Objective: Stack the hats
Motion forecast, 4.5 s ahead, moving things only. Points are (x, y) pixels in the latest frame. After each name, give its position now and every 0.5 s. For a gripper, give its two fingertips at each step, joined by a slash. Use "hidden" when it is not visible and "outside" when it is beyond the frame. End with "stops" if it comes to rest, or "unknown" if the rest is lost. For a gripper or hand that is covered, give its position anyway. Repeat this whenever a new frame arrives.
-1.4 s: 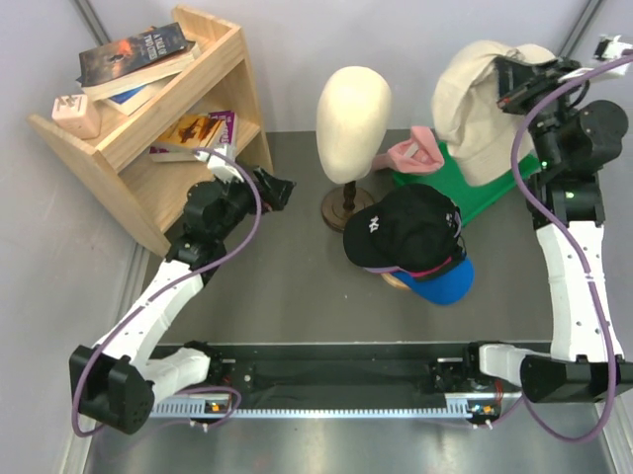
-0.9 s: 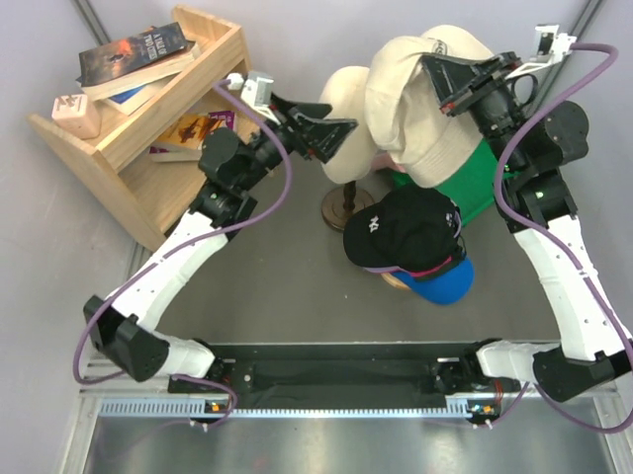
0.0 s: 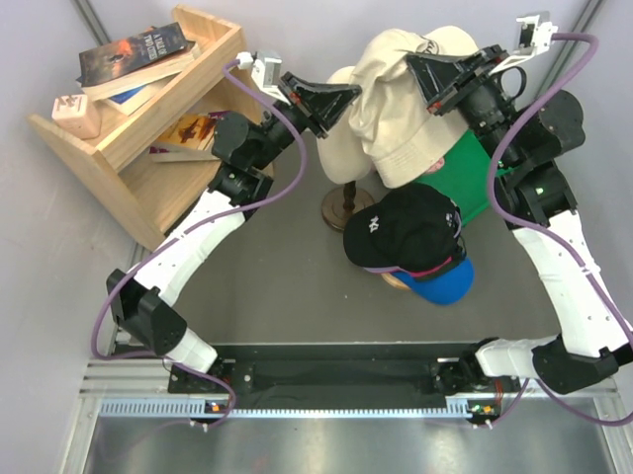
cream bucket hat: (411, 103) (359, 77) (360, 92) (358, 107) (353, 115) (353, 116) (353, 116) (352, 118) stops
robot's left gripper: (358, 85)/(358, 85) (337, 25)/(337, 25) (351, 49)/(351, 49) (346, 59)/(346, 59) (309, 72)/(342, 89) (293, 119)/(325, 129) (290, 138)/(321, 144) (289, 139)/(319, 143) (264, 144)/(298, 147) (215, 199)/(252, 196)
robot's right gripper: (409, 54)/(409, 54) (408, 47)/(408, 47) (409, 61)/(409, 61) (406, 114)/(426, 117) (399, 141)/(416, 141) (384, 156)/(400, 154) (379, 157)/(393, 159) (382, 160)/(384, 161) (383, 163)/(399, 164) (453, 165)/(485, 172)

